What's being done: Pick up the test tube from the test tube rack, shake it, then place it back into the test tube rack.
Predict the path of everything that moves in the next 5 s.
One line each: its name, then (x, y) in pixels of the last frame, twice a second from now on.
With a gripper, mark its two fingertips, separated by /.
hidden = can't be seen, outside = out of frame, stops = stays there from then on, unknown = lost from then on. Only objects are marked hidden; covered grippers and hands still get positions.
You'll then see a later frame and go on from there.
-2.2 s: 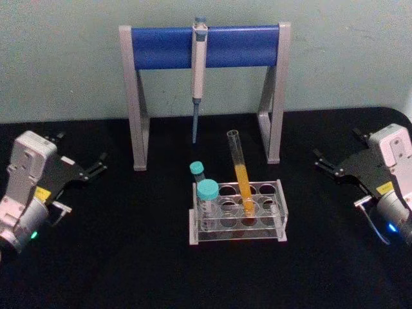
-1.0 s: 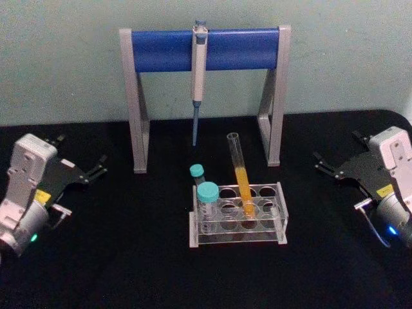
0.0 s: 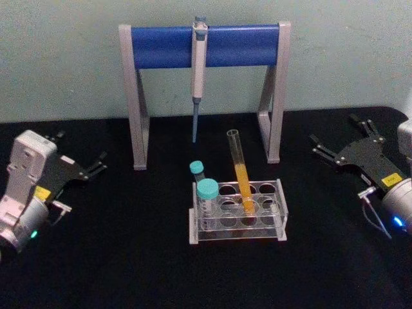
glass test tube with orange liquid: (241, 176) (241, 176) (241, 176) (241, 176) (241, 176) (241, 176) (241, 176) (241, 177) (244, 171) (255, 148) (267, 134)
right gripper: (312, 137)/(352, 117) (271, 167)/(302, 129) (243, 168)/(271, 134) (225, 170)/(252, 138) (223, 171)/(249, 142) (225, 168)/(246, 144) (229, 166)/(242, 149) (233, 165)/(240, 154) (237, 158)/(244, 148) (251, 137)/(259, 126) (267, 123)/(276, 112)

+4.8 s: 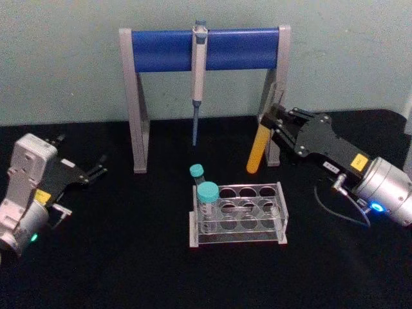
glass test tube with orange liquid: (265, 129) (271, 140) (277, 150) (278, 148) (271, 127) (265, 124) (290, 137) (293, 122) (278, 121) (286, 139) (295, 135)
right gripper: (264, 118)/(274, 108) (271, 130)/(281, 118) (278, 141)/(287, 128) (279, 140)/(289, 126) (271, 119)/(281, 106) (265, 116)/(276, 103) (290, 128)/(301, 114) (292, 114)/(302, 101) (278, 113)/(288, 100) (286, 132)/(295, 119) (294, 127)/(303, 115)

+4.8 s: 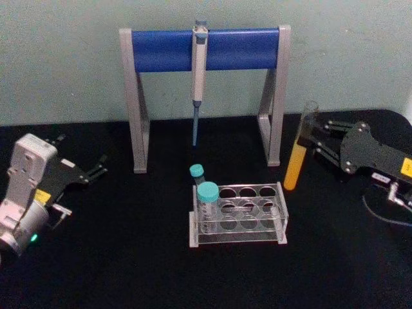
glass test tube with orange liquid: (300, 146) (287, 119) (275, 122) (264, 132) (256, 142) (252, 152) (249, 162) (248, 170) (246, 175) (244, 176) (242, 177)
right gripper: (299, 139)/(308, 126) (286, 110)/(295, 98) (274, 114)/(284, 102) (263, 123)/(272, 111) (254, 133)/(263, 122) (249, 143)/(257, 132) (246, 153)/(254, 142) (244, 162)/(252, 151) (243, 167)/(251, 155) (242, 170)/(250, 157) (241, 173)/(250, 158)

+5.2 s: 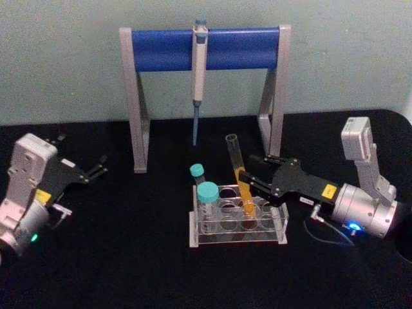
right gripper: (240, 174)/(250, 159) (254, 154)/(273, 136) (268, 134)/(296, 113) (283, 129)/(318, 108) (301, 146)/(339, 130) (308, 153)/(346, 138) stops

